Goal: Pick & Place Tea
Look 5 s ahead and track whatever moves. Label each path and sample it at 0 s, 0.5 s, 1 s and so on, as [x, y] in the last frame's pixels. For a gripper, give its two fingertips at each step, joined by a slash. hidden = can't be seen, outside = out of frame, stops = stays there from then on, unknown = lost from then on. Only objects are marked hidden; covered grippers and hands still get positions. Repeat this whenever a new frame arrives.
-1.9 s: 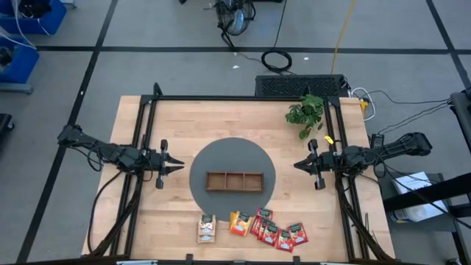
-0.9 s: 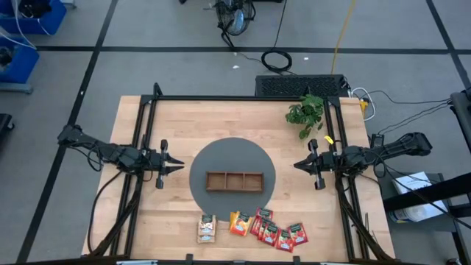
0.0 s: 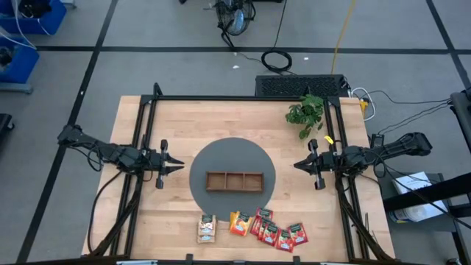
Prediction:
robot's left gripper: [186, 164]/[186, 168] [184, 158]/[184, 161] [192, 164]/[192, 167] [218, 176]/[218, 179] [261, 210]/[261, 210] [264, 222]/[264, 223] [264, 224]/[264, 225] [264, 229]/[264, 229] [263, 231]/[263, 231] [262, 234]/[262, 234] [263, 241]/[263, 241]
robot's right gripper: [293, 166]/[293, 166] [293, 166]/[293, 166] [293, 166]/[293, 166] [292, 167]/[292, 167] [292, 166]/[292, 166] [295, 180]/[295, 180] [300, 206]/[300, 206] [294, 218]/[294, 218] [282, 219]/[282, 219] [278, 227]/[277, 226] [278, 222]/[277, 220]

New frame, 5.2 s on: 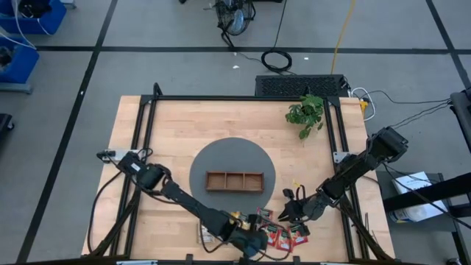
red tea bag: [285, 241] [285, 241] [286, 242] [286, 245] [286, 249] stops
robot's left gripper: [266, 247]/[266, 247] [267, 250]/[267, 251] [267, 238]/[267, 239] [267, 235]/[267, 236] [267, 235]/[267, 235] [267, 234]/[267, 234] [268, 232]/[268, 233] [268, 231]/[268, 232] [269, 231]/[269, 232] [272, 244]/[272, 245] [268, 249]/[268, 249]
robot's right gripper: [278, 222]/[277, 221] [279, 226]/[277, 222] [275, 224]/[274, 218] [276, 228]/[274, 222] [278, 232]/[276, 226] [282, 235]/[279, 230] [278, 231]/[277, 226] [281, 234]/[279, 228] [279, 229]/[278, 225] [279, 221]/[278, 220] [280, 217]/[280, 217]

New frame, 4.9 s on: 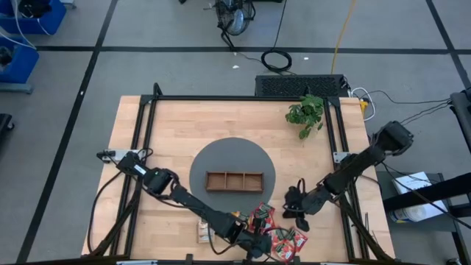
red tea bag: [265, 222] [265, 222] hidden hidden [269, 216] [269, 214] [272, 212] [275, 212] stops
robot's left gripper: [268, 251]/[268, 252] [266, 228]/[266, 228] [264, 222]/[264, 223] [266, 220]/[266, 221] [268, 217]/[268, 217] [270, 217]/[270, 217] [268, 222]/[268, 223] [268, 225]/[268, 228] [268, 215]/[268, 217] [271, 217]/[271, 222] [272, 207]/[274, 222]
robot's right gripper: [282, 218]/[282, 218] [274, 212]/[274, 209] [272, 219]/[271, 213] [272, 220]/[271, 214] [273, 216]/[273, 211] [273, 213]/[273, 210] [273, 211]/[273, 211] [277, 213]/[277, 213] [282, 215]/[282, 215] stops

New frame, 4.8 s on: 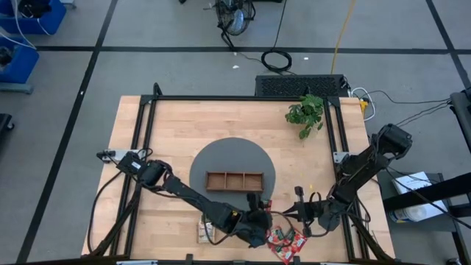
robot's left gripper: [272, 206]/[273, 219] [274, 208]/[275, 220] [274, 213]/[274, 214] [271, 212]/[271, 213] [271, 210]/[271, 211] [271, 210]/[271, 211] [270, 211]/[270, 214] [237, 211]/[237, 214] [228, 225]/[228, 226] stops
robot's right gripper: [281, 216]/[281, 216] [280, 214]/[280, 214] [280, 214]/[280, 214] [284, 214]/[283, 207] [275, 217]/[274, 209] [274, 215]/[274, 214] [274, 212]/[274, 212] [276, 207]/[276, 207] [263, 187]/[263, 187] [255, 177]/[255, 177] [255, 178]/[255, 178]

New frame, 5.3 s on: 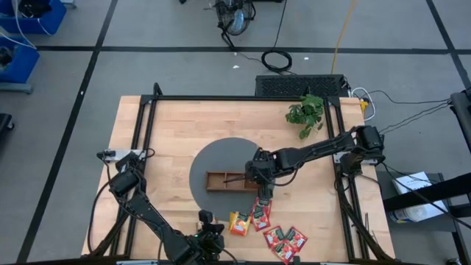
robot's left gripper: [225, 225]/[225, 226] [225, 225]/[225, 226] [228, 228]/[228, 230] [244, 227]/[244, 229] [239, 227]/[239, 229] [237, 224]/[237, 226] stops
robot's right gripper: [254, 179]/[254, 178] [252, 174]/[253, 168] [258, 190]/[257, 181] [264, 213]/[262, 206] [263, 214]/[261, 207] [262, 218]/[259, 210] [259, 235]/[256, 229] [252, 223]/[250, 217] [253, 221]/[253, 216] [257, 222]/[258, 217] [252, 224]/[252, 219]

